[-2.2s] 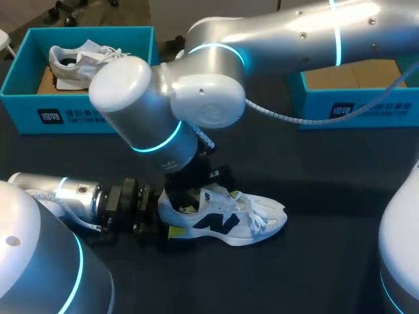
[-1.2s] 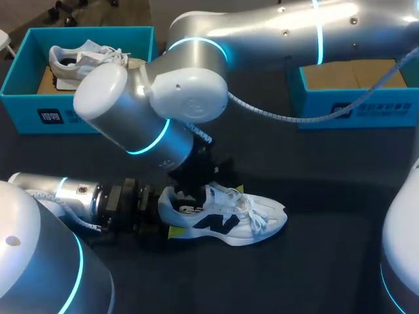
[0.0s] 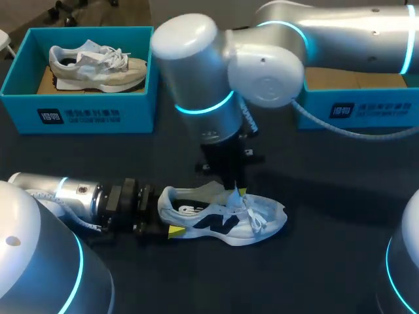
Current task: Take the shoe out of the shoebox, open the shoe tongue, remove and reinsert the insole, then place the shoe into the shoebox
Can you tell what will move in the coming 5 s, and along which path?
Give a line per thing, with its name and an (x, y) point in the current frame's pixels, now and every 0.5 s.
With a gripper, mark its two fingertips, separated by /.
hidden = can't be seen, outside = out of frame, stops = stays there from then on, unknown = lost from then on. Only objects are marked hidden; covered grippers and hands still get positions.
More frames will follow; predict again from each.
robot's right gripper: (239, 195)/(241, 195) (258, 197)/(259, 197) (267, 201)/(268, 201) (272, 207)/(278, 207) (276, 200)/(291, 203) (269, 184)/(275, 183) (239, 187)/(239, 187) (223, 188)/(223, 188) (205, 196)/(205, 196) (194, 199)/(194, 199) (190, 205)/(190, 205)

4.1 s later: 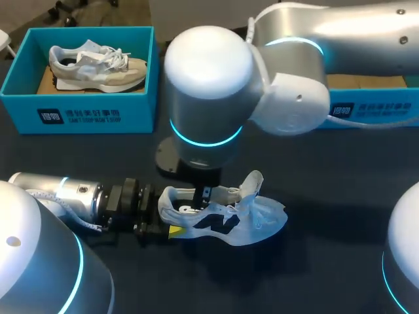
robot's right gripper: (204, 196)/(204, 196) (192, 199)/(192, 199) (192, 206)/(192, 206) (204, 205)/(204, 205) (214, 207)/(215, 202) (218, 218)/(220, 205) (217, 225)/(219, 215) (216, 225)/(217, 223) (213, 218)/(214, 216) (217, 211)/(218, 209) (224, 210)/(225, 208)

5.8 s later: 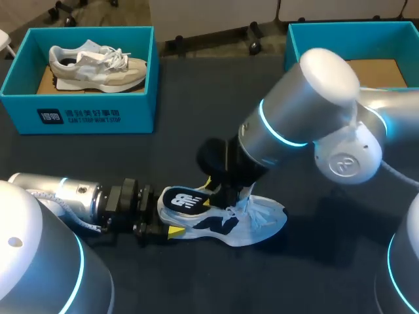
black insole: (218, 210) (217, 210) (217, 210) (217, 210) (217, 210) (217, 210) (218, 210) (218, 210) (215, 208) (208, 202) (202, 197)
robot's right gripper: (208, 205)/(209, 191) (205, 194)/(205, 186) (202, 188)/(202, 188) (205, 179)/(204, 171) (201, 190)/(199, 177) (199, 200)/(197, 189) (200, 208)/(198, 199) (200, 209)/(199, 202) (198, 207)/(198, 206) (186, 196)/(186, 195) (185, 195)/(184, 194)

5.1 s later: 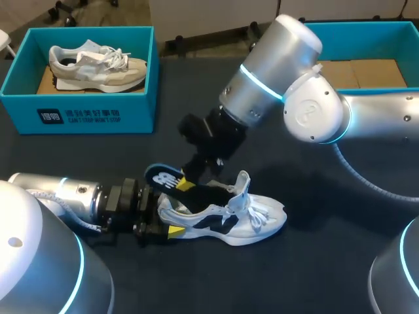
black insole: (200, 196) (198, 174) (193, 156) (191, 142) (197, 126) (206, 111) (224, 101) (241, 91) (258, 92) (274, 97) (287, 102)
robot's right gripper: (179, 188)/(179, 188) (169, 153)/(169, 153) (173, 148)/(173, 148) (167, 121)/(167, 120) (186, 99)/(186, 98) (192, 95)/(191, 94) (215, 89)/(215, 88) (228, 71)/(228, 70) (258, 80)/(257, 80) (268, 69)/(268, 68) (286, 75)/(285, 74)

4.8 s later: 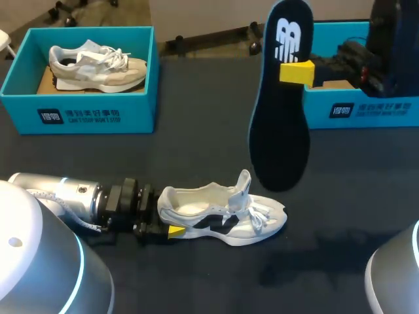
black insole: (282, 100) (293, 106) stops
robot's left gripper: (187, 202)/(184, 229) (187, 202)/(184, 229) (187, 202)/(184, 229) (186, 201)/(182, 230) (174, 200)/(171, 229) (157, 198)/(152, 227) (157, 198)/(150, 230) (156, 190)/(146, 221) (162, 187)/(153, 218) (168, 185)/(160, 217) (184, 172)/(175, 205)
robot's right gripper: (280, 73)/(280, 72) (291, 78)/(291, 78) stops

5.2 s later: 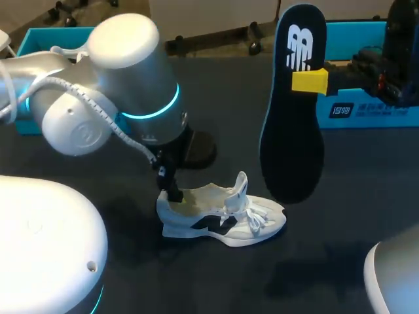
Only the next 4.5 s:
white sneaker with black logo: (221, 216) (221, 216) (221, 216) (218, 214) (215, 212) (205, 210) (189, 211) (190, 225) (201, 237) (210, 239)
robot's left gripper: (191, 168)/(182, 200) (208, 168)/(204, 199) (213, 180)/(212, 205) (213, 194)/(213, 198) (212, 193)/(212, 194) (204, 190)/(202, 191) (196, 192)/(195, 192) (200, 207)/(199, 207) (213, 219)/(211, 219) (222, 222)/(220, 222)

